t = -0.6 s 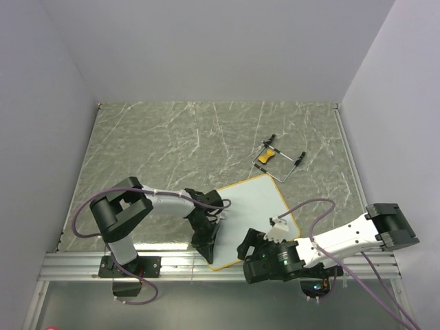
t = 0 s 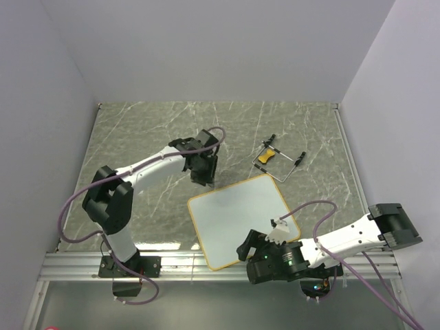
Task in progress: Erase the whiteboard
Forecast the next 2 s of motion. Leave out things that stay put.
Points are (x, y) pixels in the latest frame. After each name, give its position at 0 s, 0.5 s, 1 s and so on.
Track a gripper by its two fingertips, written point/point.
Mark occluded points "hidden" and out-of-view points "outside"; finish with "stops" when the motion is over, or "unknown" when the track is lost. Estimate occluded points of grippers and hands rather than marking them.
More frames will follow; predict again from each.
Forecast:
yellow-framed whiteboard: (242, 219) (238, 217) (236, 210) (234, 199) (233, 192)
wire stand with black tips: (278, 159) (278, 159) (279, 156) (280, 150) (280, 146)
yellow eraser: (266, 156) (266, 156) (268, 153) (271, 149) (273, 146)
robot's left gripper: (206, 184)/(214, 185) (204, 186)/(208, 187) (207, 189)/(210, 189) (215, 258)/(217, 258) (219, 224)/(231, 224)
robot's right gripper: (239, 248)/(259, 254) (225, 247)/(243, 255) (223, 243)/(239, 254) (233, 213)/(245, 228) (235, 174)/(249, 191)

